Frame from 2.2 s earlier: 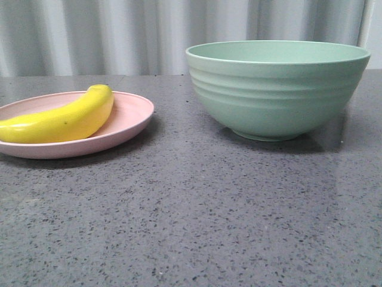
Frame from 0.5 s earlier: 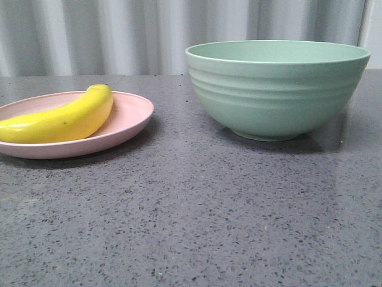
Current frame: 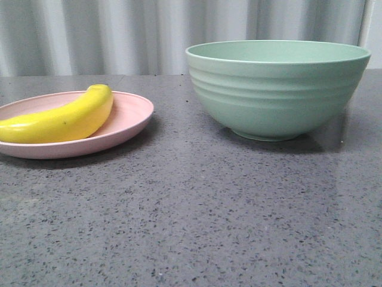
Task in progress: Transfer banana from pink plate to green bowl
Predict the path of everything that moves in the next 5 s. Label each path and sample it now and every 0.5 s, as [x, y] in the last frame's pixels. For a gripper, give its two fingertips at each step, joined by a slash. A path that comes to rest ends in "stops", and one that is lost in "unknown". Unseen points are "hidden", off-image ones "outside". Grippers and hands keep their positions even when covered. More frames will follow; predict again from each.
yellow banana: [62, 119] [62, 119] [62, 119] [62, 119] [62, 119] [62, 119] [62, 119] [62, 119] [58, 119] [71, 94] [118, 49]
left gripper: outside outside outside outside outside outside outside [81, 110]/[40, 106] [76, 133]/[45, 120] [101, 104]/[76, 93] [164, 56]/[137, 47]

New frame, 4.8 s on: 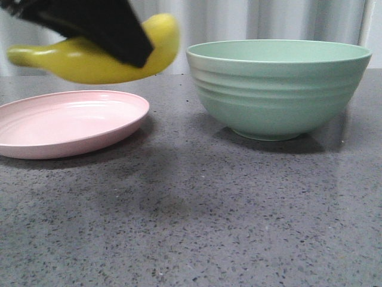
yellow banana: [101, 56] [143, 38] [137, 42] [133, 45] [134, 42] [151, 28] [201, 10] [238, 50] [257, 71] [258, 73] [260, 75]
left gripper: [144, 63]/[118, 54] [194, 45]/[166, 36] [189, 51]/[161, 41] [184, 55]/[156, 44] [186, 52]/[158, 41] [195, 43]/[167, 33] outside outside outside outside outside

